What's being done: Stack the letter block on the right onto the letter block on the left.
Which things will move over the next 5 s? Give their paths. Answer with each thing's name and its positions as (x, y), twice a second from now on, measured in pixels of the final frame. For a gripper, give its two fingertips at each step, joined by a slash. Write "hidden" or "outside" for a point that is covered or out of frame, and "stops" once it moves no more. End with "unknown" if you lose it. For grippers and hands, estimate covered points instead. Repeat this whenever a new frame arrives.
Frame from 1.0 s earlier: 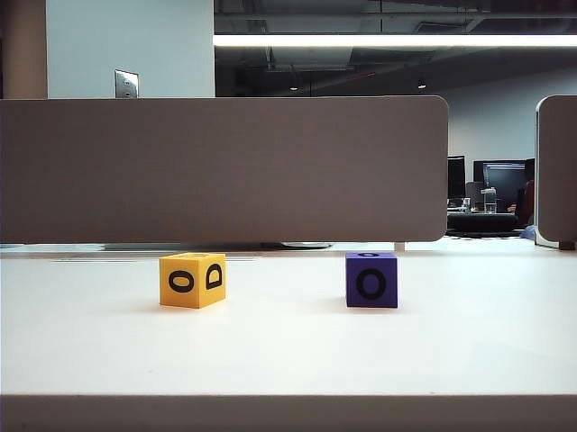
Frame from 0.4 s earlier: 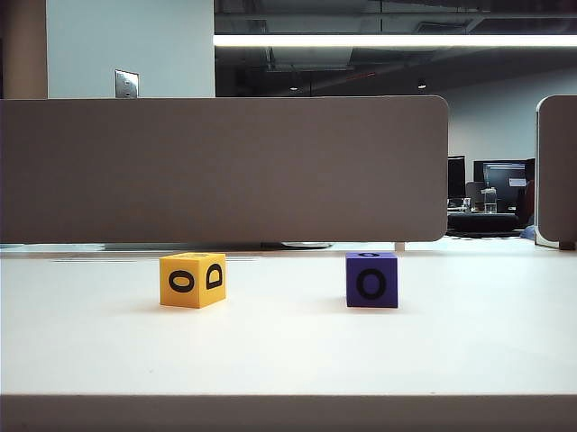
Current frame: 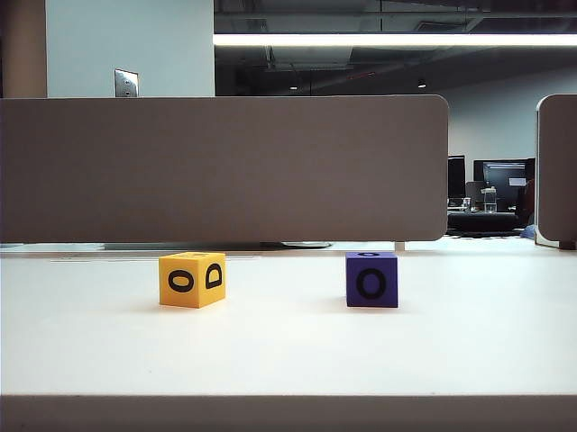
purple letter block: (371, 280) (371, 280) (371, 280) (371, 280) (371, 280) (371, 280) (374, 279) (329, 190) (250, 141) (210, 205) (198, 230)
robot's left gripper: outside outside outside (54, 93)/(54, 93) (99, 125)/(99, 125) (93, 151)/(93, 151) (94, 151)/(94, 151) (98, 132)/(98, 132) (105, 76)/(105, 76) (102, 79)/(102, 79) (98, 83)/(98, 83)
robot's right gripper: outside outside (525, 0)/(526, 0) (341, 132)/(410, 149) (343, 203)/(413, 216) (343, 255)/(414, 260) (352, 275)/(395, 280) (330, 204)/(360, 208) (232, 136)/(263, 142) (179, 208)/(213, 208) (161, 222)/(213, 222)

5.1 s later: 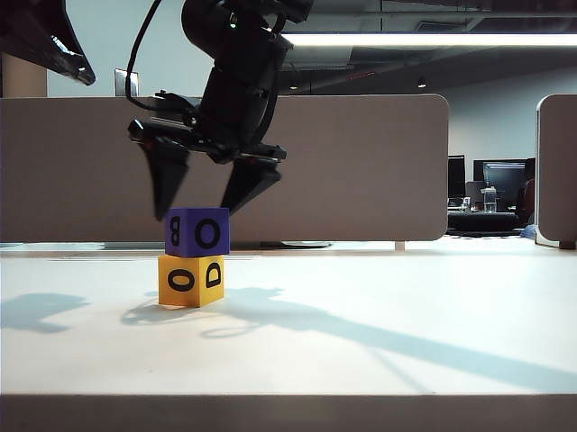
robot's left gripper: (97, 84)/(97, 84) (97, 83)/(97, 83) (89, 85)/(89, 85) outside outside outside outside outside outside outside outside
robot's right gripper: (155, 220)/(217, 220) (183, 107)/(234, 118) (358, 82)/(358, 82) outside outside outside outside outside outside outside outside

